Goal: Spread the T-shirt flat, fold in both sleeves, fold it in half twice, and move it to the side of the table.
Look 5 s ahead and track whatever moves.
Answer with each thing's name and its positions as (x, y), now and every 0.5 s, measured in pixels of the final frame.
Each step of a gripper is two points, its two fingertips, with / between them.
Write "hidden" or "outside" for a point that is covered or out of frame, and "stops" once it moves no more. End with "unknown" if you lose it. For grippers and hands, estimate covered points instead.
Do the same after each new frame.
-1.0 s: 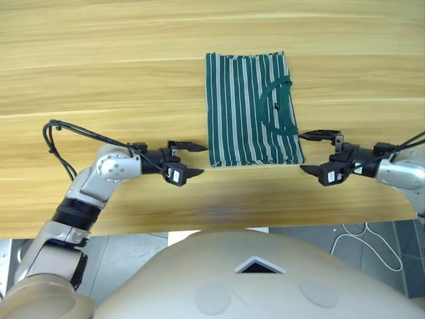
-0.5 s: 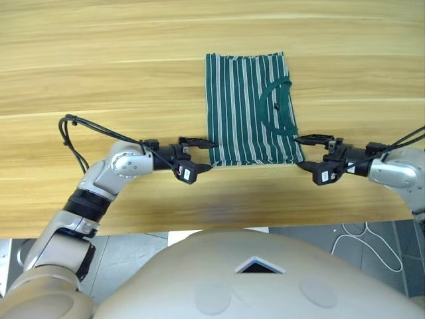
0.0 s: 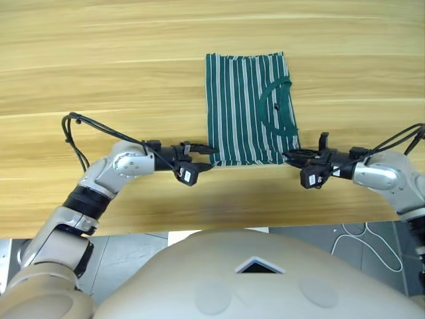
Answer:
green striped T-shirt: (252, 110) (252, 110) (251, 112) (250, 113) (250, 114) (250, 110) (250, 107) (251, 106) (253, 103) stops
left gripper: (220, 151)/(214, 166) (217, 160)/(216, 163) (212, 132)/(211, 135) (206, 104)/(206, 106) (199, 75)/(201, 79) (188, 46)/(197, 56) (186, 40)/(199, 56) (216, 110)/(218, 130) (216, 109)/(214, 126) (218, 110)/(214, 125) (215, 103)/(212, 120)
right gripper: (282, 154)/(285, 161) (283, 154)/(286, 159) (286, 130)/(289, 136) (290, 106)/(291, 112) (294, 83)/(293, 89) (303, 61)/(292, 71) (307, 35)/(284, 53) (278, 10)/(245, 49) (228, 47)/(211, 90) (246, 37)/(225, 74) (311, 0)/(262, 8)

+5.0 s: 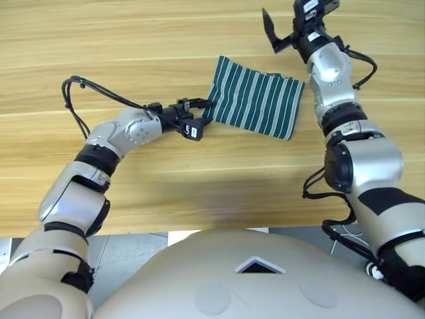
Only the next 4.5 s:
green striped T-shirt: (254, 100) (275, 83) (329, 83) (383, 100) (391, 104) stops
left gripper: (215, 103)/(212, 120) (206, 98)/(206, 114) (185, 79)/(193, 95) (143, 51)/(158, 58) (132, 47)/(151, 47) (132, 48)/(151, 47) (130, 51)/(149, 50) stops
right gripper: (311, 0)/(262, 8) (302, 21)/(266, 47) (350, 48)/(312, 75) (416, 36)/(377, 40) (360, 23)/(324, 21) (334, 42)/(296, 42) (328, 45)/(289, 47) (323, 47)/(285, 48) stops

